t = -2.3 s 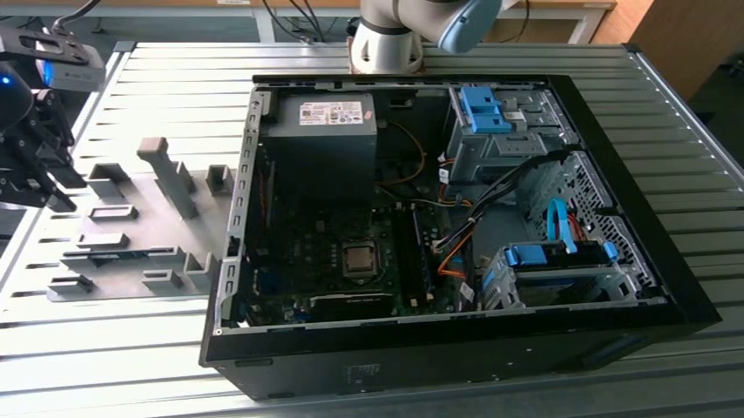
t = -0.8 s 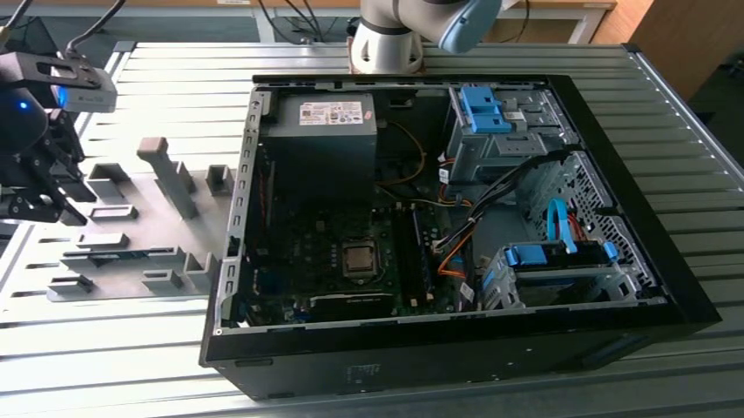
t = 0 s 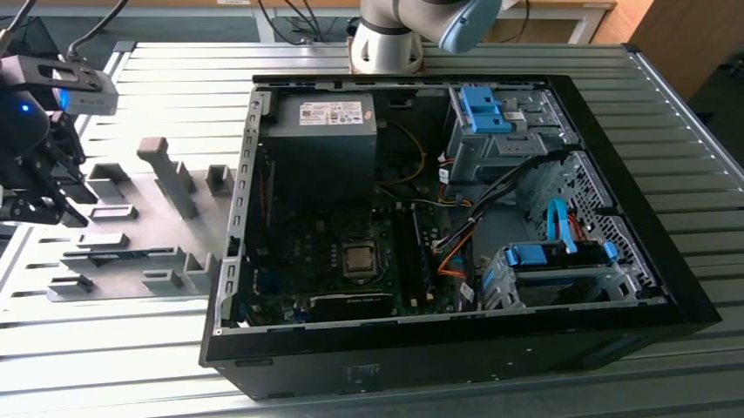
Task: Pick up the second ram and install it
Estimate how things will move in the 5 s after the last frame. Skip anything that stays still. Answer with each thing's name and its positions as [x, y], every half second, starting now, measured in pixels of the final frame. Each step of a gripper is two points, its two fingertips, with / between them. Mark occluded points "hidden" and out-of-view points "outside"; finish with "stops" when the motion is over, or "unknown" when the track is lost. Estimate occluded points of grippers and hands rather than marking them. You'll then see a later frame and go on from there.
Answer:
gripper: [90, 210]/[82, 232] [90, 211]/[82, 232] [91, 211]/[83, 233] [92, 212]/[84, 233] [92, 212]/[84, 234] [93, 213]/[85, 235] [96, 217]/[88, 238] [97, 217]/[89, 239] [99, 220]/[92, 241] [103, 225]/[96, 246] [106, 229]/[99, 250]

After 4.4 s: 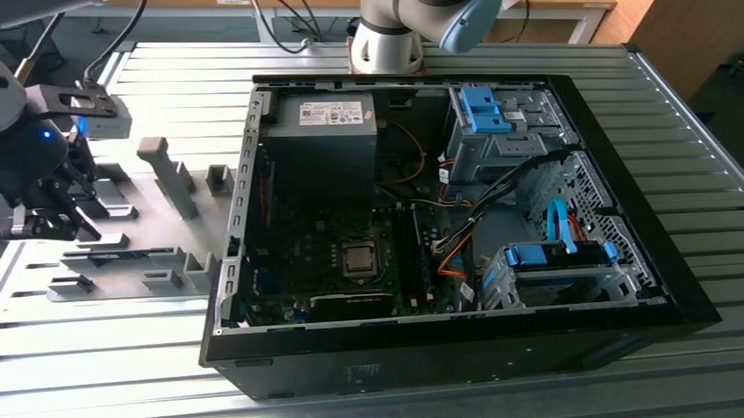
gripper: [102, 224]/[95, 245] [106, 228]/[99, 249] [108, 231]/[101, 252] [110, 233]/[103, 254] [110, 234]/[104, 254] [110, 234]/[104, 254] [111, 235]/[105, 256] [114, 238]/[107, 259] [116, 240]/[109, 261] stops

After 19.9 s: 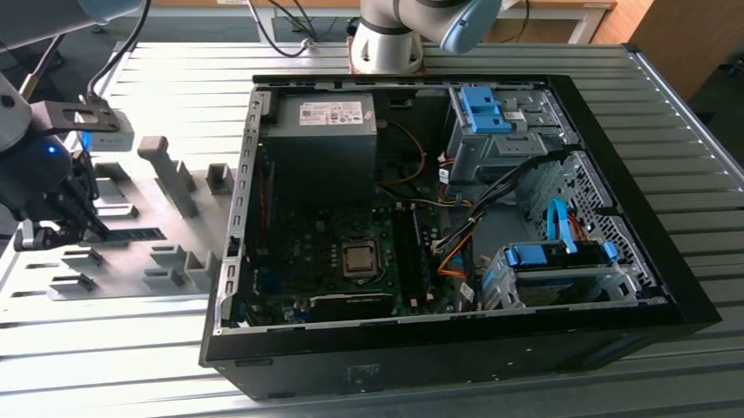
green RAM stick: [105, 237] [103, 235] [101, 234] [100, 231] [98, 229] [93, 223] [89, 218] [85, 212] [80, 207] [74, 201] [68, 194]
gripper: [102, 242]/[101, 245] [101, 241]/[100, 244] [100, 239]/[99, 242] [97, 237]/[96, 240] [93, 233]/[92, 236] [88, 228]/[87, 232] [83, 223]/[81, 226] [77, 218]/[76, 222] [72, 213]/[70, 216] [66, 208]/[65, 211] [60, 202]/[58, 205]

